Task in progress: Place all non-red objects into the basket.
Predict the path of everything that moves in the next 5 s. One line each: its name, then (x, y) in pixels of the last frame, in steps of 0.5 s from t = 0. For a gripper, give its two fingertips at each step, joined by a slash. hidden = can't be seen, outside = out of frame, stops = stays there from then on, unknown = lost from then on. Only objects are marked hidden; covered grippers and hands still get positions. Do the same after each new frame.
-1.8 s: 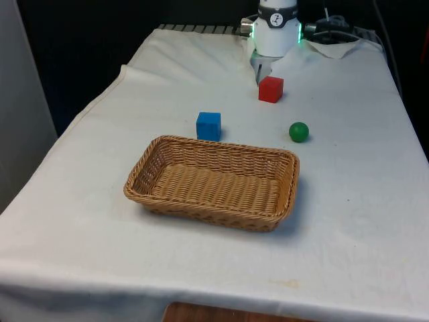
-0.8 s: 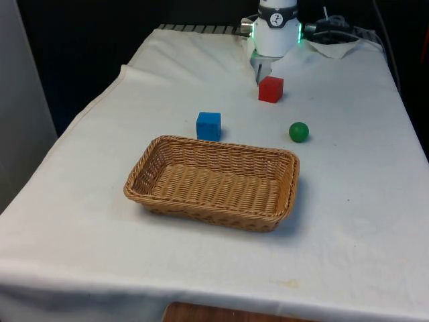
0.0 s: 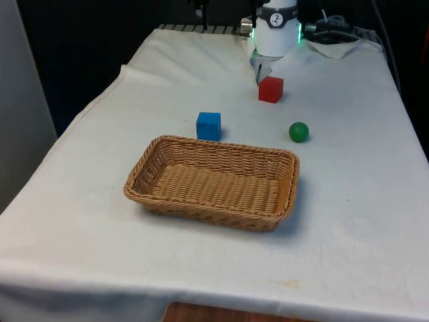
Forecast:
black two-finger gripper: (205, 29)/(254, 27) (198, 45)/(245, 44) (190, 61)/(236, 63) (191, 78)/(234, 83) (196, 89)/(238, 92) (196, 99)/(238, 100) (191, 110)/(233, 111) (192, 120)/(233, 119) (191, 126)/(232, 124) (195, 129)/(227, 129) (198, 131)/(223, 130)

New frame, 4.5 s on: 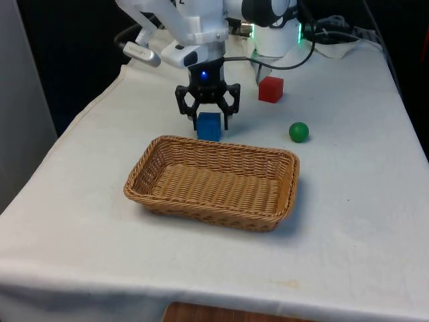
blue cube: (208, 127) (210, 127) (206, 113) (201, 101) (195, 100) (189, 99) (189, 121) (188, 144) (190, 154) (192, 161) (193, 166)
black two-finger gripper: (195, 129)/(227, 129) (198, 131)/(223, 130) (192, 116)/(218, 116) (186, 104)/(213, 104) (180, 102)/(208, 104) (174, 101)/(202, 103) (173, 124)/(202, 126) (173, 147)/(202, 150) (171, 152)/(205, 156) (169, 153)/(210, 158) (167, 149)/(214, 155)

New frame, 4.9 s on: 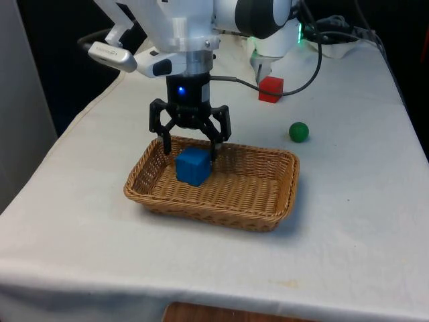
black two-finger gripper: (167, 154)/(213, 160) (167, 132)/(215, 137) (168, 111)/(217, 114) (170, 91)/(219, 92) (178, 75)/(226, 75) (186, 65)/(233, 65) (195, 58)/(241, 58) (206, 50)/(251, 51) (216, 43)/(261, 44) (239, 43)/(285, 45) (259, 53)/(306, 55)

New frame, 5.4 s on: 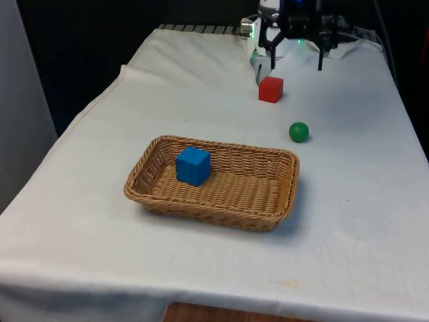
green ball: (299, 132) (299, 132) (299, 132) (299, 132) (299, 132) (299, 132) (299, 132) (301, 132) (302, 116) (299, 95) (296, 79)
black two-finger gripper: (273, 68)/(320, 70) (283, 86)/(330, 86) (289, 103)/(335, 103) (286, 113)/(331, 112) (280, 119)/(323, 119) (279, 130)/(322, 129) (283, 137)/(319, 136) (289, 140)/(314, 140) (290, 125)/(315, 125) (287, 105)/(313, 103) (284, 90)/(310, 89)

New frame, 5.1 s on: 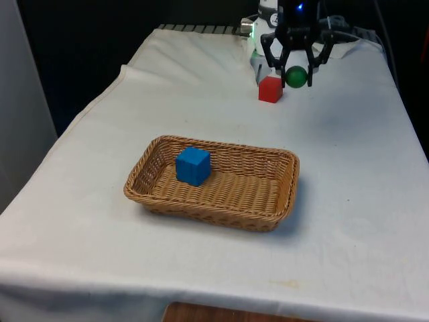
green ball: (296, 76) (288, 82) (286, 97) (279, 116) (264, 132) (252, 148) (247, 166) (241, 172) (237, 171) stops
black two-finger gripper: (283, 87)/(310, 86) (275, 93)/(302, 92) (271, 107)/(300, 107) (264, 126)/(293, 127) (248, 141)/(277, 144) (236, 156)/(266, 160) (231, 169)/(264, 174) (225, 171)/(268, 179) (223, 154)/(272, 163) (224, 129)/(275, 136) (226, 103)/(278, 107)

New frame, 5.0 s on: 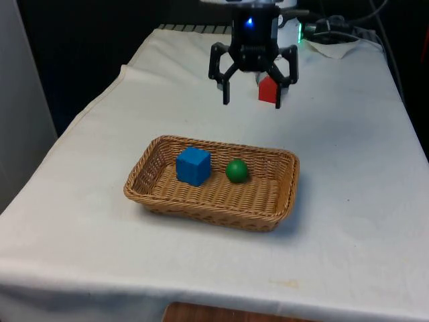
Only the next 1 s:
black two-finger gripper: (226, 103)/(278, 107) (230, 81)/(282, 82) (233, 70)/(284, 70)

